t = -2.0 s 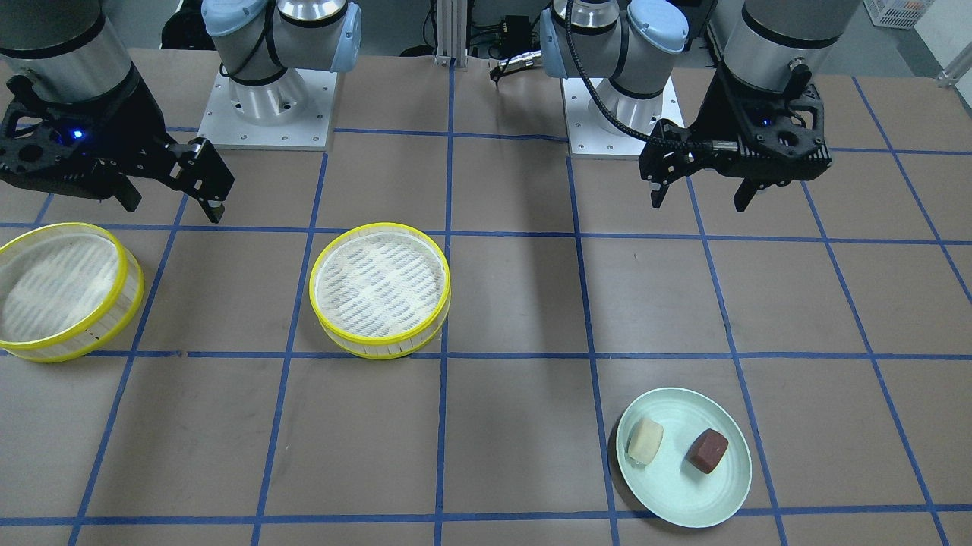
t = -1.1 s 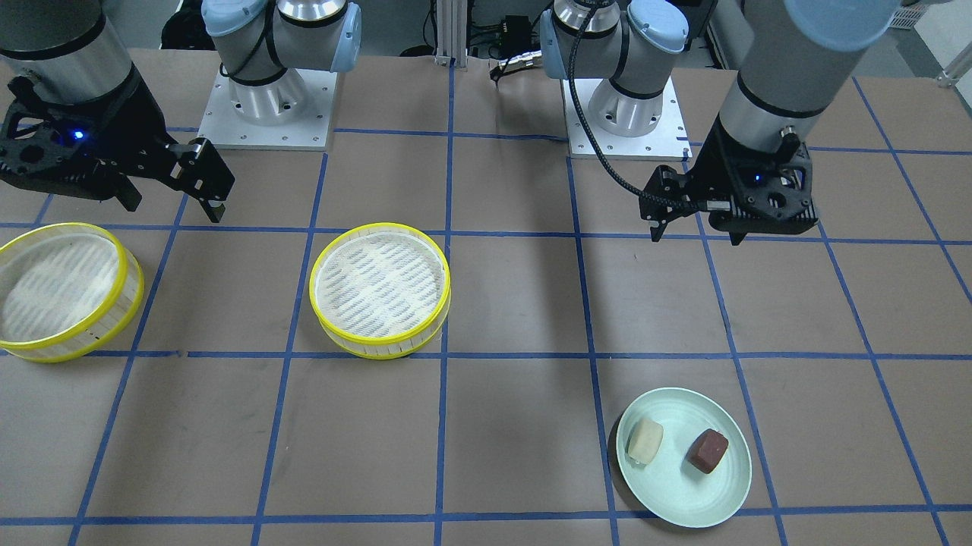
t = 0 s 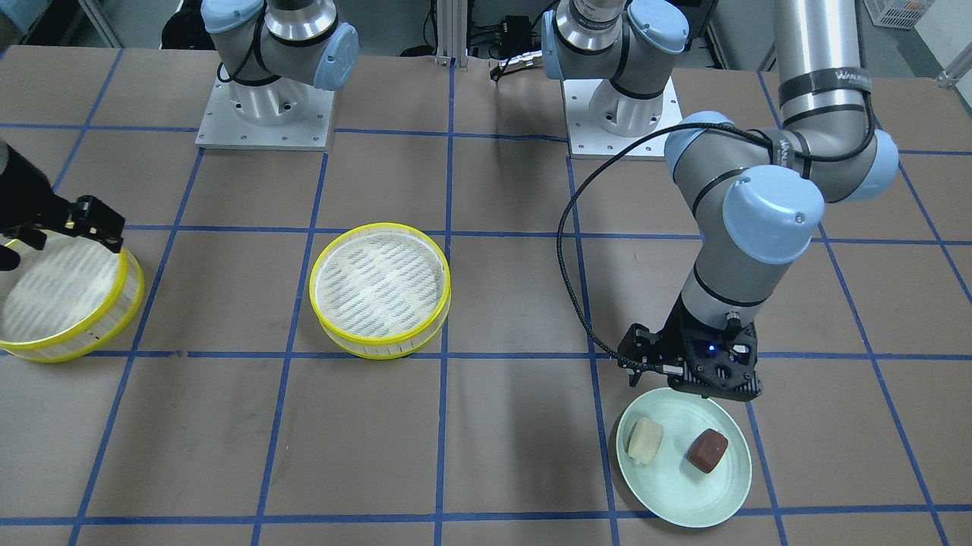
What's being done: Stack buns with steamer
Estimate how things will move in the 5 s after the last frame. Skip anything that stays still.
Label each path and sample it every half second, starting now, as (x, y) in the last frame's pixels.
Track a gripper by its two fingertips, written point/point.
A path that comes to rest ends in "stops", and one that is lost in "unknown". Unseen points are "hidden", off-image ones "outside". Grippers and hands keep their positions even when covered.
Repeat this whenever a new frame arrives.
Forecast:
yellow-rimmed steamer tray: (65, 291) (65, 291) (65, 291) (60, 286) (34, 260) (8, 233) (35, 230) (87, 239) (140, 248) (202, 254) (271, 258)
white bun: (646, 441) (646, 441) (645, 442) (632, 438) (573, 406) (513, 374) hidden hidden hidden hidden hidden
robot's left gripper: (700, 391)/(634, 381) (677, 440)/(627, 427) (667, 450)/(625, 436) (651, 447)/(644, 445) (660, 443)/(655, 442) (551, 388)/(547, 387) (427, 317)/(424, 317) (410, 284)/(407, 284) (429, 276)/(406, 275) (468, 279)/(411, 282) (557, 319)/(496, 322)
robot's right gripper: (120, 246)/(49, 242) (19, 277)/outside (9, 293)/outside outside outside outside outside outside (41, 254)/(33, 255) (125, 251)/(118, 251) (235, 255)/(229, 255)

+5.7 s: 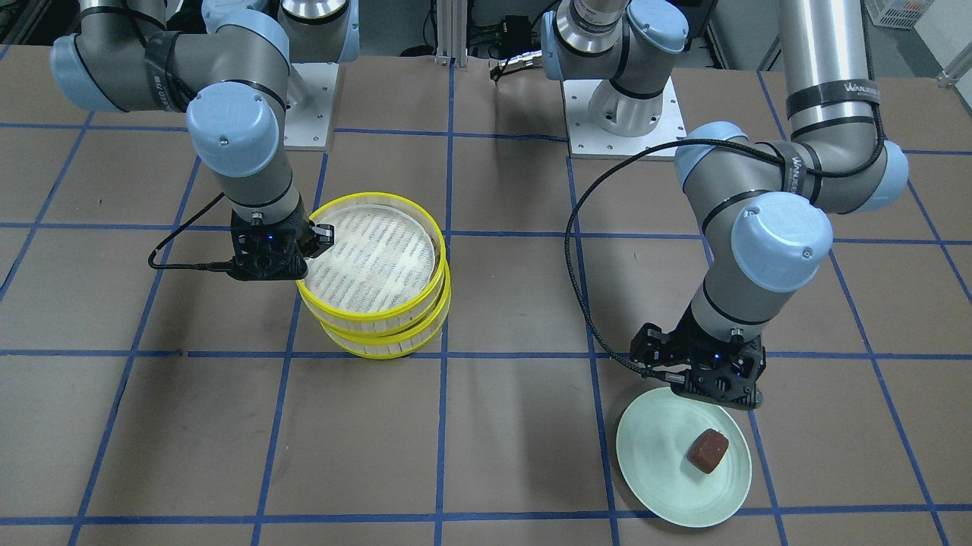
brown bun: (708, 450) (708, 450) (708, 450) (709, 452) (703, 443) (679, 414) (621, 366) (509, 290) hidden hidden hidden
robot's left gripper: (707, 386)/(643, 373) (733, 439)/(672, 413) (733, 463)/(677, 433) (719, 462)/(683, 442) (722, 455)/(711, 451) (714, 433)/(704, 431) (618, 363)/(611, 363) (499, 283)/(493, 284) (439, 249)/(433, 250) (435, 238)/(430, 239) (429, 236)/(424, 237)
robot's right gripper: (301, 263)/(295, 263) (304, 269)/(299, 270) (306, 272)/(301, 273) (310, 273)/(304, 273) (314, 273)/(307, 273) (324, 271)/(286, 273) (290, 244)/(220, 244) (262, 211)/(180, 206) stops

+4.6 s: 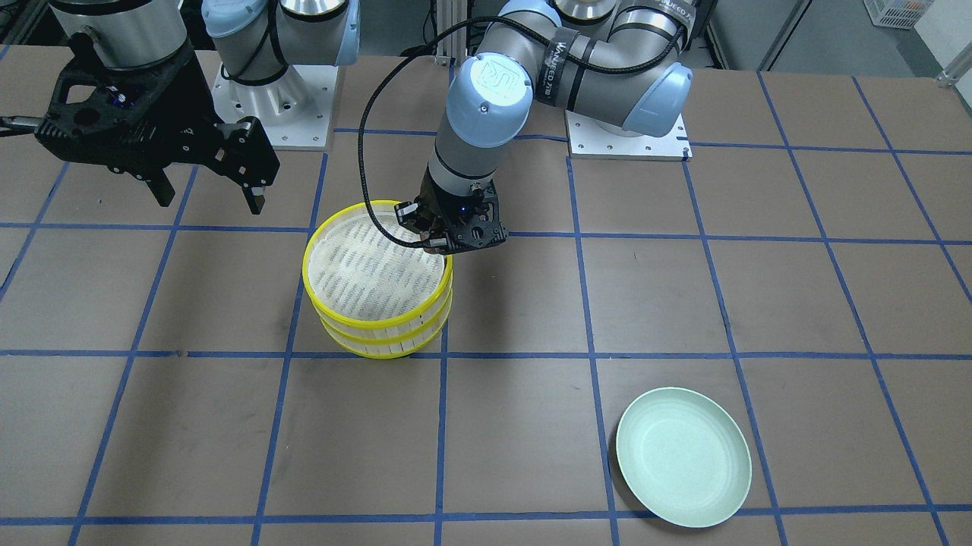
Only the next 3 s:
brown bun: hidden hidden (426, 244) (408, 248) (396, 250) stops
robot's left gripper: (433, 237)/(428, 237) (429, 237)/(423, 238) (453, 233)/(402, 241) (481, 241)/(424, 250) (572, 242)/(504, 243) (698, 223)/(625, 227) (752, 216)/(681, 222)

